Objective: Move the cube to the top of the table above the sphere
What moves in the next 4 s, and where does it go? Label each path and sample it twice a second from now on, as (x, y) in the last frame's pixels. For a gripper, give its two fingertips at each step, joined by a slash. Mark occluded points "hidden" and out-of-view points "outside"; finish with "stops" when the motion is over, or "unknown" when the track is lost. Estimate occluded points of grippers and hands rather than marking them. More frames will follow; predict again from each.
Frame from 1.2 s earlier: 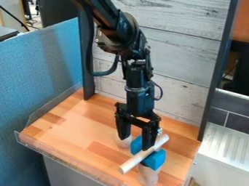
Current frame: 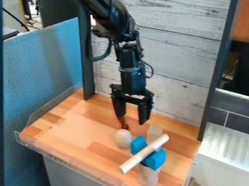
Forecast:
light wooden cube: (154, 134) (154, 134) (154, 134) (155, 134) (156, 135) (149, 124) (136, 113) (136, 116) (142, 122)
black robot gripper: (120, 117)/(142, 124) (128, 125)/(151, 132) (135, 130)/(159, 137) (142, 136)/(163, 143) (147, 141)/(165, 146) (140, 130)/(157, 133) (127, 120)/(144, 121) (128, 122)/(144, 124) (134, 128)/(152, 130)

